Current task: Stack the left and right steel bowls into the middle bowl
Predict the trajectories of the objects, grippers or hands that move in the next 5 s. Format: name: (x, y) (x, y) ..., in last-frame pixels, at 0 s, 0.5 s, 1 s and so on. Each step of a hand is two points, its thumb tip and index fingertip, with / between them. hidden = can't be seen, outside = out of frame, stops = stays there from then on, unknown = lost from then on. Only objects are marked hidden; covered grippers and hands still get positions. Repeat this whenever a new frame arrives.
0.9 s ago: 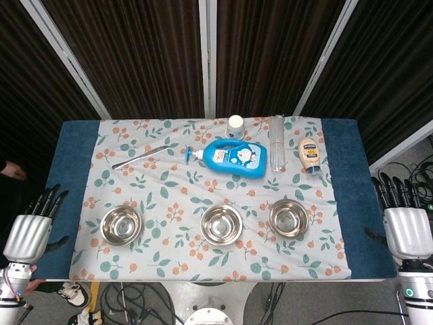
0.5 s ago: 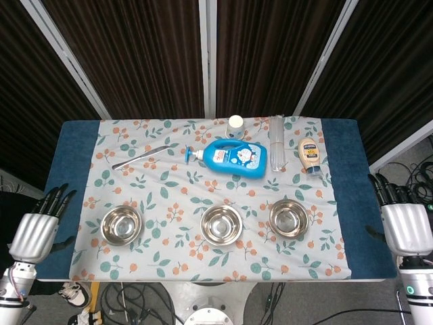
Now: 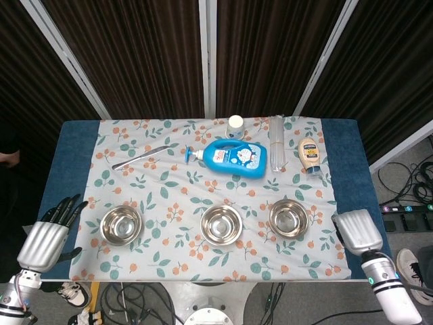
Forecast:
steel bowl: (288, 219) (288, 219) (288, 219) (288, 219) (288, 219) (286, 219) (266, 209) (221, 222) stops
left robot hand: (80, 249)/(87, 202) (78, 250)/(85, 203) (76, 250)/(83, 203) (74, 248)/(80, 202) (74, 248)/(79, 202) (74, 248)/(79, 202) (74, 247)/(79, 200) (70, 246)/(72, 199) (68, 245)/(70, 198) (73, 246)/(77, 200) (84, 253)/(97, 216)
right robot hand: (339, 237)/(334, 218) (329, 245)/(320, 219) (314, 246)/(302, 219) (299, 241)/(288, 217) (295, 238)/(285, 218) (294, 236)/(283, 219) (274, 225)/(263, 211) (232, 236)/(221, 221) (229, 233)/(217, 215) (237, 226)/(224, 204) (263, 214)/(253, 191)
human hand: (15, 160)/(9, 167) (12, 157)/(12, 166) (3, 159)/(7, 168) outside (43, 167)/(30, 185) (45, 183)/(32, 194) (35, 207)/(18, 217) (40, 179)/(26, 186) (52, 177)/(40, 182) (45, 193)/(35, 196) (37, 188)/(26, 194)

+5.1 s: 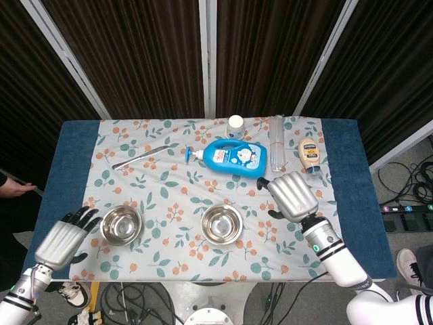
steel bowl: (121, 225) (121, 225) (121, 225) (121, 225) (121, 225) (122, 226) (128, 224) (156, 220) (202, 221) (219, 221) (222, 224)
left robot hand: (86, 255)/(101, 219) (112, 251)/(125, 232) (110, 248)/(122, 228) (116, 247)/(125, 230) (121, 246)/(127, 230) (123, 245)/(128, 230) (129, 241)/(134, 227) (155, 237)/(162, 224) (200, 238)/(208, 225) (214, 238)/(223, 227) (213, 238)/(225, 219)
right robot hand: (269, 212)/(259, 188) (286, 203)/(279, 178) (293, 202)/(287, 176) (297, 202)/(292, 176) (301, 201)/(296, 176) (305, 201)/(300, 175) (307, 199)/(303, 173) (312, 194)/(309, 168) (322, 189)/(321, 160) (327, 186)/(327, 156) (332, 186)/(332, 156)
human hand: (36, 187)/(24, 193) (49, 170)/(35, 175) (48, 179)/(35, 184) (40, 184)/(26, 191) (45, 173)/(30, 180) (50, 168)/(34, 175) (43, 180)/(28, 187) (41, 178)/(26, 186) (51, 160)/(35, 167) (43, 181)/(28, 190) (32, 186)/(16, 196)

